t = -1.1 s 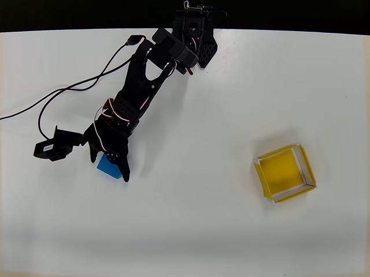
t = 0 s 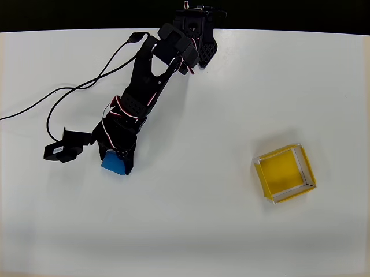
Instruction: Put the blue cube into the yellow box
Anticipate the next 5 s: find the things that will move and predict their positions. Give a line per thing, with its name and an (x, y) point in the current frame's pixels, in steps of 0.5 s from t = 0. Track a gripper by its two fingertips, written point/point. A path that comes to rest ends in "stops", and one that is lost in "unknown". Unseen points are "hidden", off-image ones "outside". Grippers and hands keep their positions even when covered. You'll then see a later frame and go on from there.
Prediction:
blue cube: (114, 163) (145, 184) (217, 195) (266, 190) (294, 183) (295, 176) (291, 171) stops
black robot gripper: (102, 161)/(127, 175) (130, 185)/(161, 193) (203, 202)/(235, 195) (254, 201)/(283, 185) (284, 195)/(310, 175) (285, 188)/(311, 168) (280, 184)/(307, 164) (264, 191)/(290, 173) (230, 206)/(247, 203) (215, 174)/(227, 172) (199, 142)/(208, 141)

